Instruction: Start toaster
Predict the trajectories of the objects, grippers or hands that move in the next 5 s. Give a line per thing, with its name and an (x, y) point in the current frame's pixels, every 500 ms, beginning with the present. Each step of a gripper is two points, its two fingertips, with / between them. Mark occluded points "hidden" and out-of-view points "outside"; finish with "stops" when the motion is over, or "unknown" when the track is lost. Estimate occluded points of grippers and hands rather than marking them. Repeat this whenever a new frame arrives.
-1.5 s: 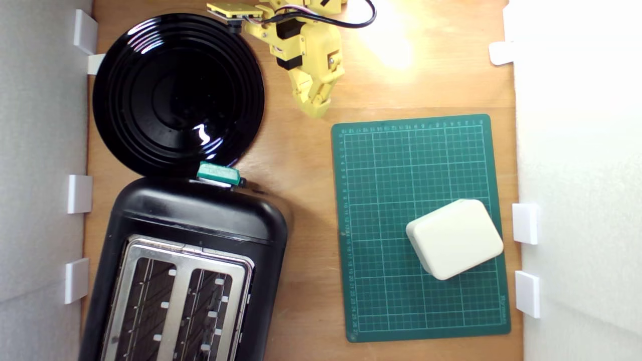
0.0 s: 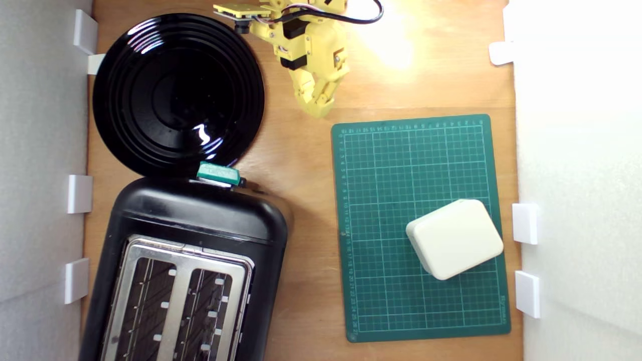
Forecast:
yellow gripper: (314, 115)/(319, 115) (294, 116)/(299, 117) (274, 117)/(279, 118) (254, 118)/(259, 119) (235, 132)/(240, 133) (216, 145)/(222, 147) (209, 164)/(215, 166) (208, 176)/(214, 178) (213, 180)/(219, 182) (221, 181)/(227, 183) (227, 182)/(233, 183)

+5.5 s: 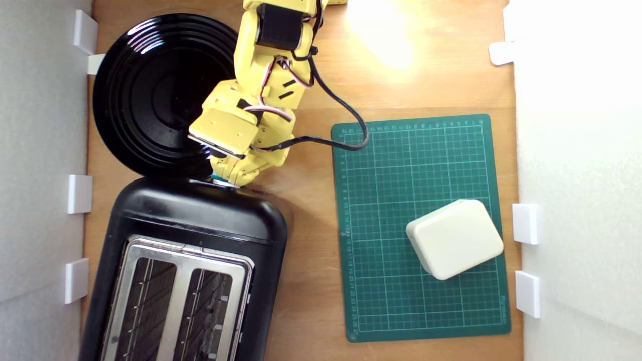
yellow gripper: (231, 183)/(237, 185) (232, 183)/(238, 185) (232, 183)/(238, 186) (231, 184)/(237, 186) (231, 185)/(237, 187) (231, 186)/(237, 188) (230, 186)/(236, 187) (230, 186)/(236, 187) (230, 185)/(236, 187) (225, 170)/(231, 172) (245, 142)/(251, 144)

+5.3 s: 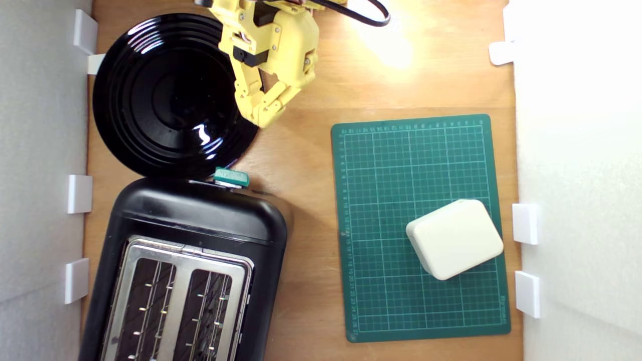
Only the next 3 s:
yellow gripper: (258, 125)/(263, 126) (279, 121)/(284, 121) (301, 116)/(306, 116) (309, 115)/(314, 115) stops

